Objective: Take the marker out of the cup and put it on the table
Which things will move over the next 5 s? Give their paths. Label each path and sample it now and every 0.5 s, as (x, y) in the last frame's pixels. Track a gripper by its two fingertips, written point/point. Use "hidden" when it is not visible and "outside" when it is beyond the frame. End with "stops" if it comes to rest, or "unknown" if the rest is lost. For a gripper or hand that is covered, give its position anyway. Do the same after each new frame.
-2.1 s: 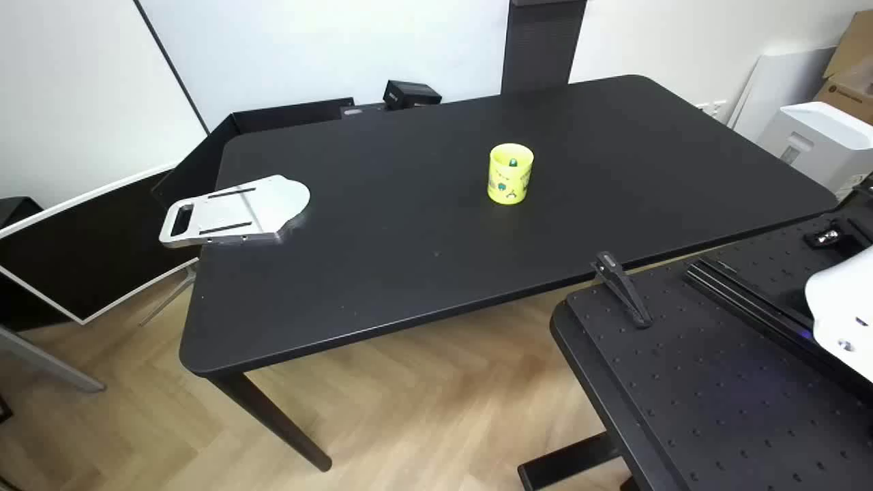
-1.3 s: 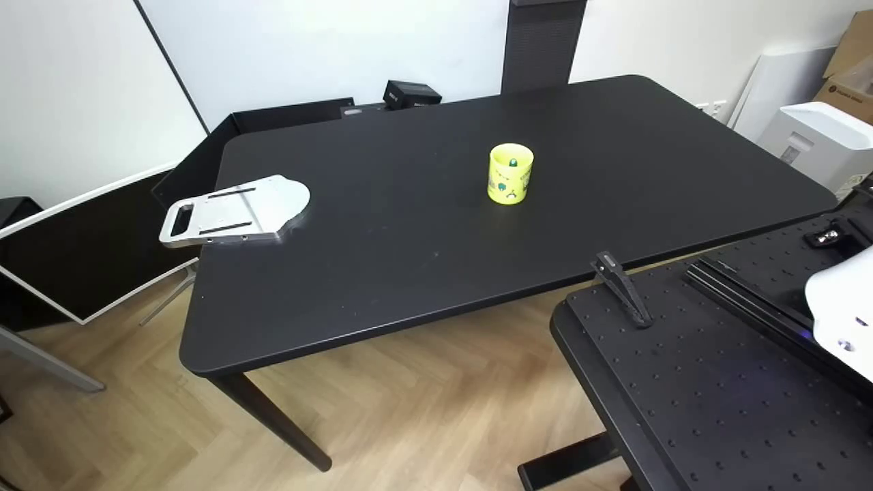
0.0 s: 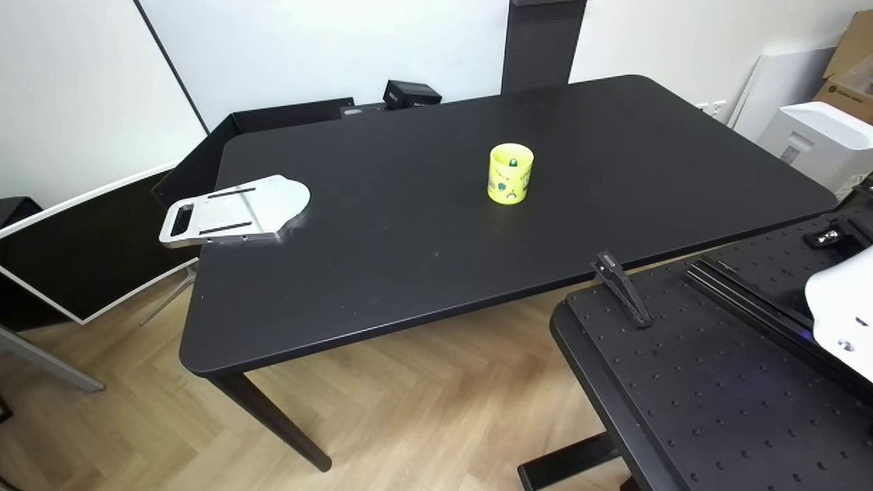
gripper: outside outside/(499, 28) (520, 47)/(502, 76) (523, 53)/(505, 81) (521, 72)/(508, 103) (529, 98)/(526, 134) (522, 111)/(521, 146) (519, 124)/(518, 158) (522, 133)/(522, 166) stops

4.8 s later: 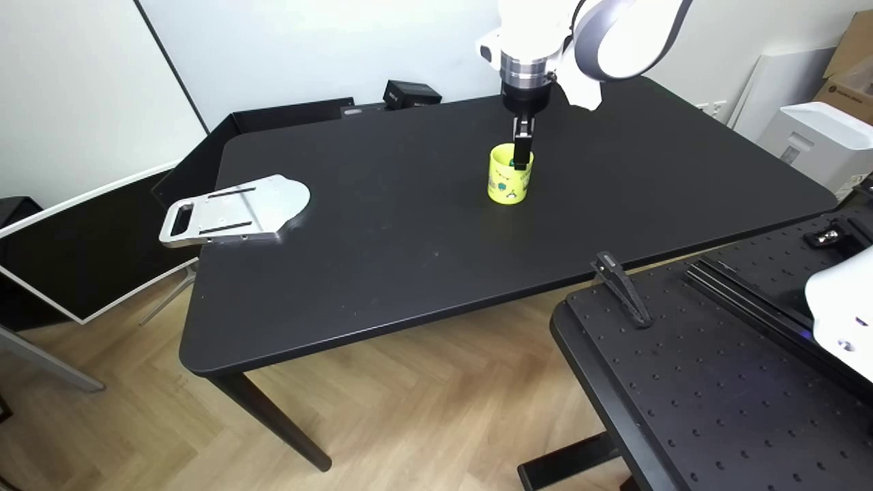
green marker: (510, 176) (510, 176) (510, 176) (510, 176) (510, 176) (510, 176) (510, 176) (510, 176) (509, 169) (512, 127) (527, 90)
gripper: (519, 132)/(517, 166) (520, 134)/(517, 167) (520, 134)/(517, 167) (520, 132)/(518, 166) (520, 132)/(518, 166) (520, 139)/(518, 172) (517, 153)/(516, 168) (514, 157)/(514, 163) (513, 145)/(512, 151) (515, 102)/(513, 108) (532, 55)/(530, 61)

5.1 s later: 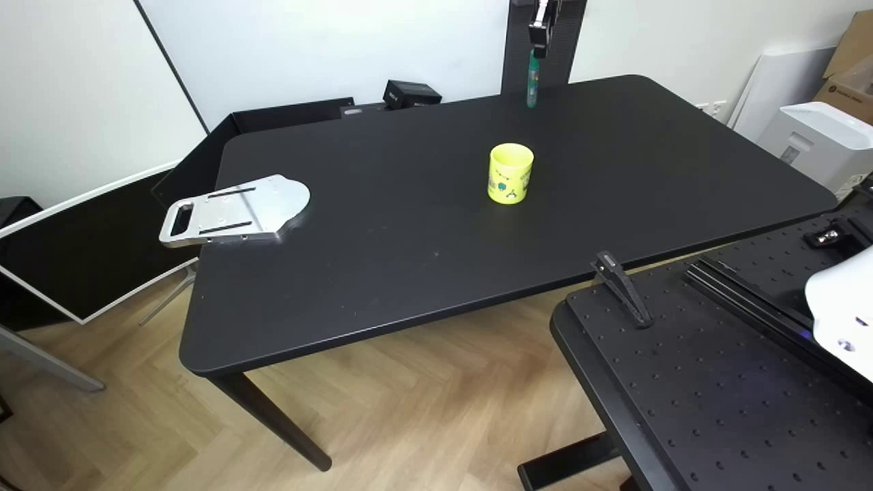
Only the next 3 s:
green marker: (533, 80) (581, 115) (592, 139) (601, 163) (608, 185) (606, 197) (603, 198)
gripper: (540, 48)/(538, 54) (589, 82)/(586, 87) (622, 140)/(619, 143) (620, 144)/(617, 147) (595, 160)/(593, 164) (584, 180)/(582, 184) (568, 137)/(558, 152)

